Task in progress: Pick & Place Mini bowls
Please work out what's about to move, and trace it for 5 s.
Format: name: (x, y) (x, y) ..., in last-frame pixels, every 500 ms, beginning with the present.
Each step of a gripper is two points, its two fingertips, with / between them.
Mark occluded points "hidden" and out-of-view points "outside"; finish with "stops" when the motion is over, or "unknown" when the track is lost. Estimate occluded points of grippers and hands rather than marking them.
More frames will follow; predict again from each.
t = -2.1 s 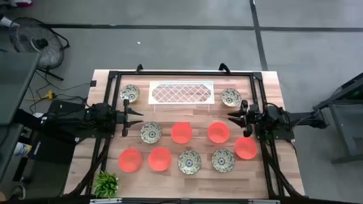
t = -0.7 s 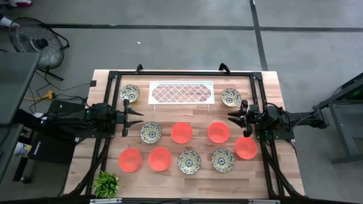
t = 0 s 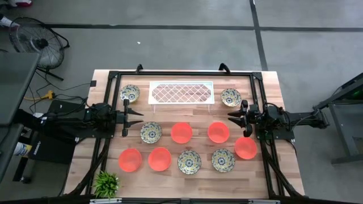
robot's right gripper: (228, 118)/(227, 114) (228, 118)/(227, 114) (228, 118)/(227, 114) (228, 118)/(227, 114) (228, 118)/(227, 114) (228, 118)/(228, 114) (230, 115)/(230, 112) (234, 102)/(236, 100) (240, 102)/(244, 102) (240, 103)/(244, 102) (238, 99)/(246, 98)

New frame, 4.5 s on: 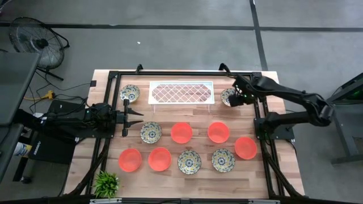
blue floral patterned bowl: (231, 97) (231, 97) (231, 97) (230, 98) (230, 99) (230, 100) (234, 103) (235, 103) (229, 92) (217, 91) (207, 91)
robot's right gripper: (239, 103)/(244, 102) (237, 99)/(245, 98) (236, 98)/(243, 98) (237, 99)/(241, 98) (238, 99)/(239, 99) (241, 99)/(241, 99) (243, 100)/(243, 100) (243, 99)/(243, 99) (238, 90)/(238, 90) (223, 87)/(223, 87) (214, 87)/(214, 87)

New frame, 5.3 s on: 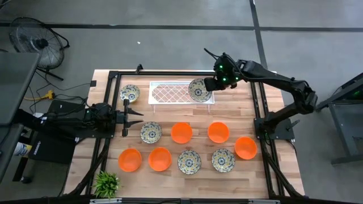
robot's right gripper: (208, 89)/(208, 89) (207, 87)/(207, 87) (207, 88)/(207, 88) (206, 87)/(208, 87) (211, 87)/(216, 86) (227, 106)/(232, 103) (229, 121)/(233, 116) (229, 135)/(233, 131) (225, 149)/(228, 144) stops

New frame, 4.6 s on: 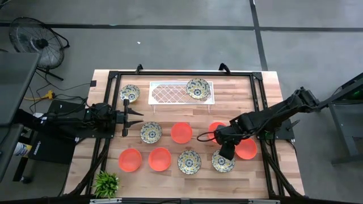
robot's right gripper: (225, 150)/(227, 144) (225, 150)/(227, 144) (225, 150)/(227, 145) (223, 153)/(225, 148) (223, 153)/(225, 148) (223, 152)/(227, 148) (224, 153)/(227, 148) (225, 153)/(227, 148) (225, 155)/(227, 150) (224, 156)/(226, 152) (225, 155)/(225, 155)

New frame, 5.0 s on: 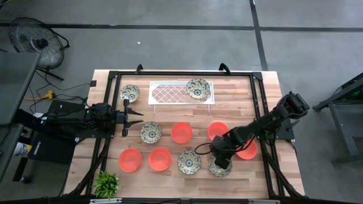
blue floral patterned bowl: (220, 164) (218, 166) (216, 168) (216, 169) (214, 169) (213, 167) (209, 161) (205, 157) (199, 150) (190, 132) (187, 109)
robot's right gripper: (225, 155)/(225, 155) (224, 157)/(224, 157) (223, 161)/(223, 161) (222, 162)/(222, 162) (221, 162)/(221, 162) (220, 159)/(220, 159) (216, 154)/(216, 154) (211, 149)/(211, 149) (207, 143)/(207, 143) (197, 125)/(197, 125) (195, 103)/(195, 103)

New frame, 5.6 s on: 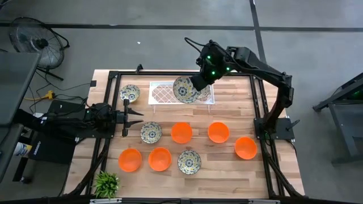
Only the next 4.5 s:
blue floral patterned bowl: (187, 90) (186, 85) (188, 84) (195, 85) (197, 86) stops
robot's right gripper: (194, 86)/(194, 86) (195, 83)/(195, 83) (196, 83)/(196, 83) (206, 84)/(206, 84) (209, 83)/(209, 83) (206, 84)/(206, 84) (208, 85)/(208, 85) (206, 85)/(206, 85) stops

